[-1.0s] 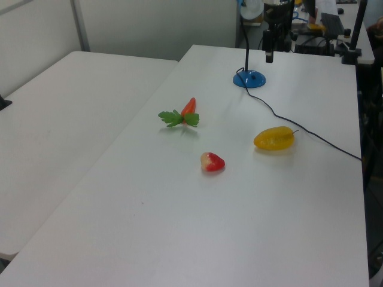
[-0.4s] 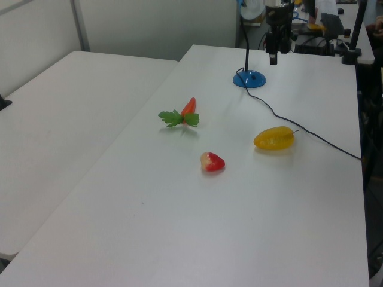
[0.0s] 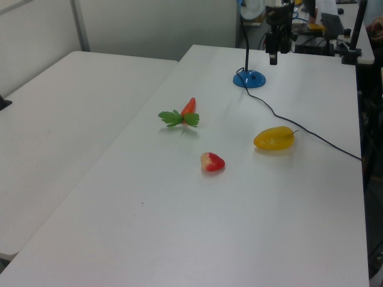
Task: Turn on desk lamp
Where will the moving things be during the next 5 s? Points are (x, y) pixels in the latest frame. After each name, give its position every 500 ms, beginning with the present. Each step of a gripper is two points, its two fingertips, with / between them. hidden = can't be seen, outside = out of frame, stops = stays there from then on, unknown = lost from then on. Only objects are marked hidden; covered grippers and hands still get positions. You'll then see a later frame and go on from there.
gripper: (285, 54)/(275, 65) (282, 62)/(279, 65) (264, 66)/(264, 66) (264, 62)/(264, 62) (263, 65)/(263, 65) (256, 66)/(256, 66) (253, 69)/(253, 69) (254, 69)/(254, 69) (255, 74)/(254, 74) stops

